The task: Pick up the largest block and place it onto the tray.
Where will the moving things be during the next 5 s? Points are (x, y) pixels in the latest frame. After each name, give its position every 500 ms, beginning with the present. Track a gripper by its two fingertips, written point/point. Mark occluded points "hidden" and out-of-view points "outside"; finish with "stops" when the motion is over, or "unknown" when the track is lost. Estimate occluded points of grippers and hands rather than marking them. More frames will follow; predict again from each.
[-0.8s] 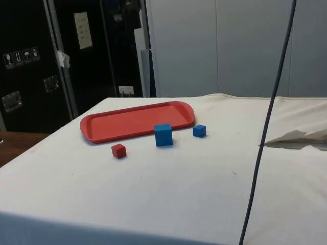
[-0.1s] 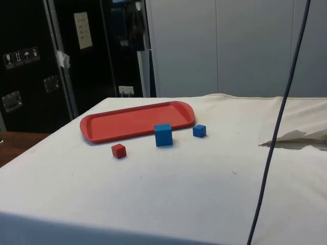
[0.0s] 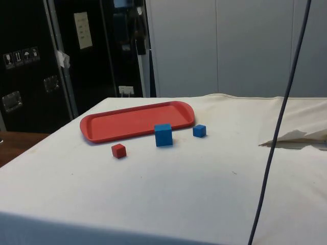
large blue cube: (163, 135) (163, 135) (163, 135) (163, 135) (163, 135) (163, 135) (163, 134) (161, 131) (154, 118) (145, 102) (137, 92)
black robot gripper: (126, 50)/(142, 54) (133, 72)/(143, 71) (141, 93)/(145, 87) (151, 106)/(155, 96) (157, 119)/(161, 107) (159, 133)/(162, 120) (161, 139)/(163, 130) (159, 135)/(161, 127) (152, 122)/(154, 114) (143, 106)/(146, 99) (135, 95)/(138, 89)

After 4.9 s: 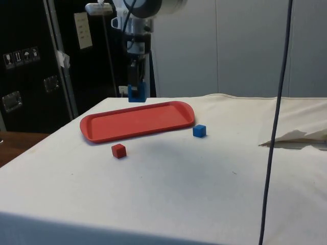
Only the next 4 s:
large blue cube: (137, 92) (138, 92) (138, 92) (139, 95) (140, 104) (140, 112) stops
black robot gripper: (135, 95)/(138, 89) (135, 95)/(139, 89) (136, 95)/(139, 89) (136, 98)/(140, 93) (137, 107)/(141, 101) (138, 115)/(141, 110) (137, 117)/(141, 111) (136, 115)/(142, 106) (133, 105)/(140, 95)

